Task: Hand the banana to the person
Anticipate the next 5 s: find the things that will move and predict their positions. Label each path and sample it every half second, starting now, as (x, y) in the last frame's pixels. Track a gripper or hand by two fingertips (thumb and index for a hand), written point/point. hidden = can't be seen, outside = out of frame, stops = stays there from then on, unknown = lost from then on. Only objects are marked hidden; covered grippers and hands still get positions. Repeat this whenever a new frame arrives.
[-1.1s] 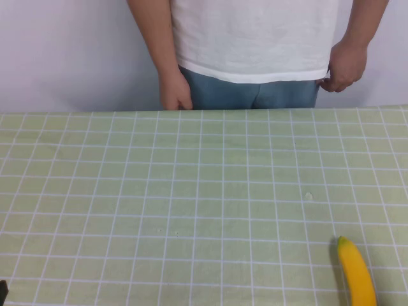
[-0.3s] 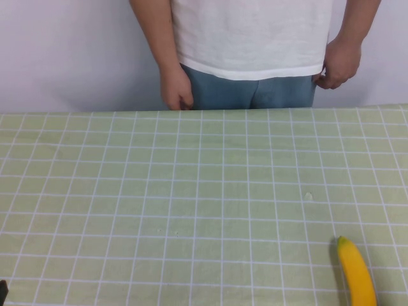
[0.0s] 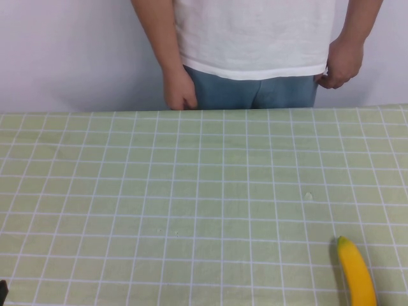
yellow banana: (359, 281) (359, 281) (359, 281) (359, 281) (359, 281) (359, 281) (359, 281) (359, 281) (356, 278) (342, 246) (328, 141)
hand on the left: (194, 107)/(185, 111) (196, 107)/(187, 110) (195, 108)/(186, 111) (194, 108)/(185, 111) (194, 108)/(185, 111) (195, 108)/(186, 111) (194, 108)/(185, 111) (194, 108)/(185, 111) (194, 108)/(185, 111) (189, 113)/(188, 120) (170, 134)/(204, 160)
robot's right gripper: outside outside outside outside outside outside outside outside outside (350, 299)/(371, 300) (348, 145)/(368, 137)

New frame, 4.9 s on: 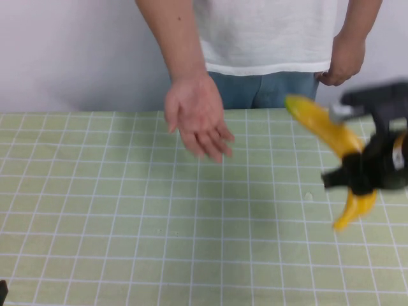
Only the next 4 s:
yellow banana: (342, 149) (271, 106) (224, 122) (221, 123) (219, 124) (219, 125) (220, 126) (222, 125) (219, 126)
hand on the left: (171, 132)/(201, 157) (167, 141)/(215, 170) (158, 124)/(207, 151) (155, 123)/(198, 130) (170, 128)/(197, 133) (179, 132)/(197, 135) (178, 135)/(197, 135) stops
hand on the right: (316, 76)/(323, 81) (322, 75)/(329, 80) (323, 75)/(330, 82) (324, 74)/(330, 80) (323, 73)/(330, 79) (324, 72)/(331, 77) (325, 70)/(332, 76) (323, 72)/(330, 76) (322, 74)/(328, 79)
robot's right gripper: (352, 173)/(373, 168) (298, 115)/(309, 97) (249, 126)/(253, 107) (246, 122)/(263, 87) (335, 81)/(337, 79) (398, 219)/(398, 219) outside outside outside

